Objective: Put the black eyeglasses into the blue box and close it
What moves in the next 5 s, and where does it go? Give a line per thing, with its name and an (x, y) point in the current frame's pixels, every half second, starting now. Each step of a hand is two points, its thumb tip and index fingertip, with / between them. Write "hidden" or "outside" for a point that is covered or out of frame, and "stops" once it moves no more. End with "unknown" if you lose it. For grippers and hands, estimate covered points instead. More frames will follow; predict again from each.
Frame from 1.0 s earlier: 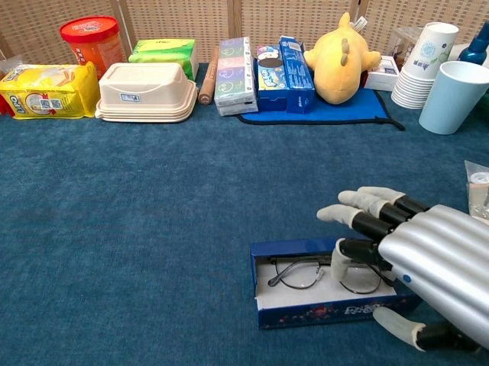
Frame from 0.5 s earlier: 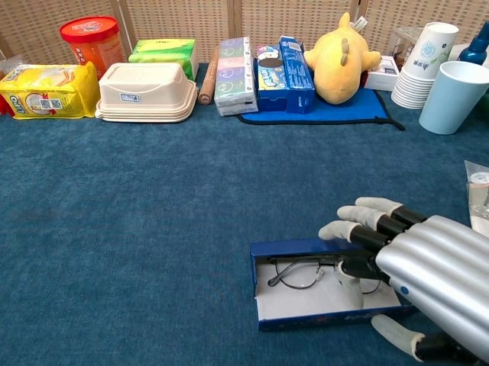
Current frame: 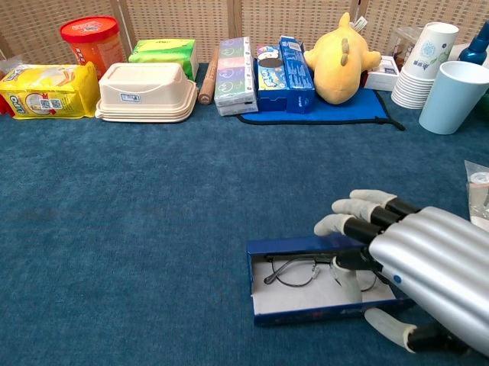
blue glasses box: (329, 278) (312, 262) (294, 259) (292, 254) (289, 250) (288, 249) (288, 249) (288, 249) (288, 247) (290, 238) (297, 211)
black eyeglasses: (327, 271) (309, 262) (293, 255) hidden hidden hidden hidden hidden hidden hidden hidden
silver robot hand: (368, 313)/(356, 300) (348, 280)/(335, 265) (319, 265)/(281, 231) (309, 249)/(266, 210) (302, 239)/(261, 205) (306, 225)/(259, 185) (334, 243)/(260, 183) (344, 261)/(263, 200) (339, 267)/(263, 215) (329, 252)/(270, 212) (330, 222)/(283, 188)

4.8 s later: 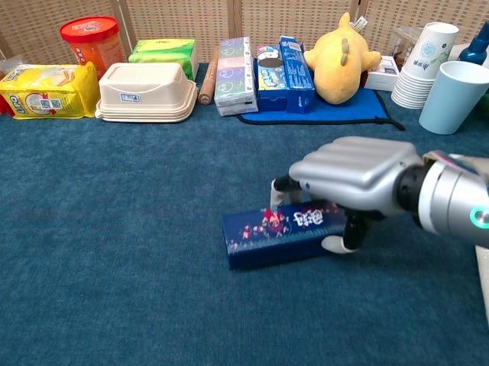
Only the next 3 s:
blue glasses box: (290, 233) (308, 185) (324, 172) (320, 176) stops
silver robot hand: (323, 243)/(274, 210) (339, 195)/(295, 163) (353, 175)/(308, 140) (391, 152)/(339, 90) (441, 135)/(392, 61) outside outside

